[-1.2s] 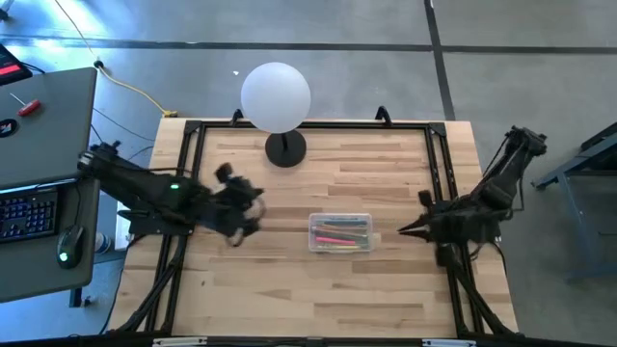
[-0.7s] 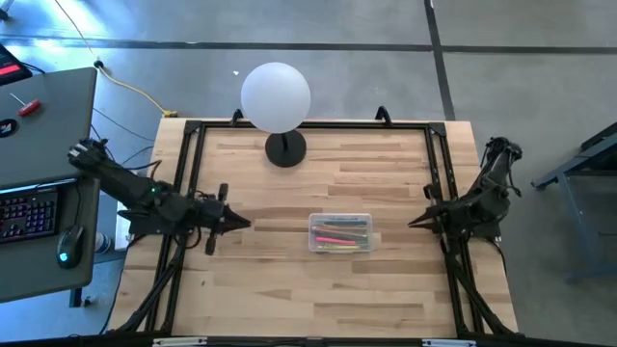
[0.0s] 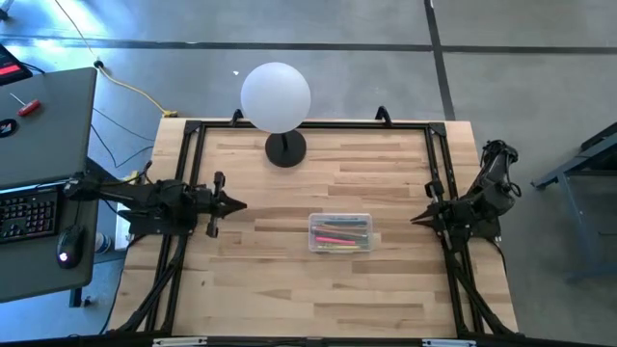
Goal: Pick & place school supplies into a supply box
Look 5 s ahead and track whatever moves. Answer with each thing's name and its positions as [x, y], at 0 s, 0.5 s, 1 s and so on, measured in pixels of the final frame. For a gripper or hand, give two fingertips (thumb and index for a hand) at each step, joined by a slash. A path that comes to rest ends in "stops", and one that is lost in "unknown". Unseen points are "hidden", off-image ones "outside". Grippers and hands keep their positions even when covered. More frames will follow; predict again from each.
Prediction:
robot's right gripper: [412, 222]/[412, 222] [403, 228]/[403, 228] [405, 236]/[405, 236] [390, 202]/[390, 202] stops

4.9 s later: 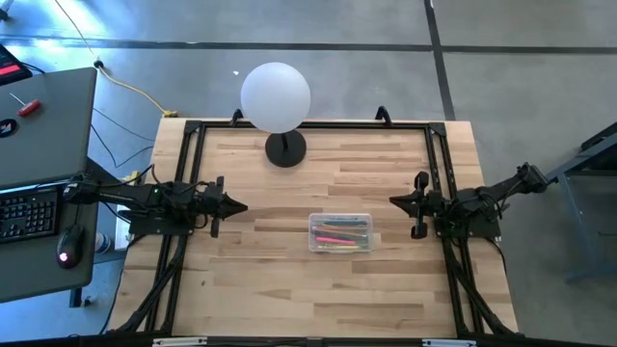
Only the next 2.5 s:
gloved hand: outside outside [16, 316]/[23, 308] [50, 240]/[63, 227] [54, 242]/[71, 229] [55, 243]/[72, 230]

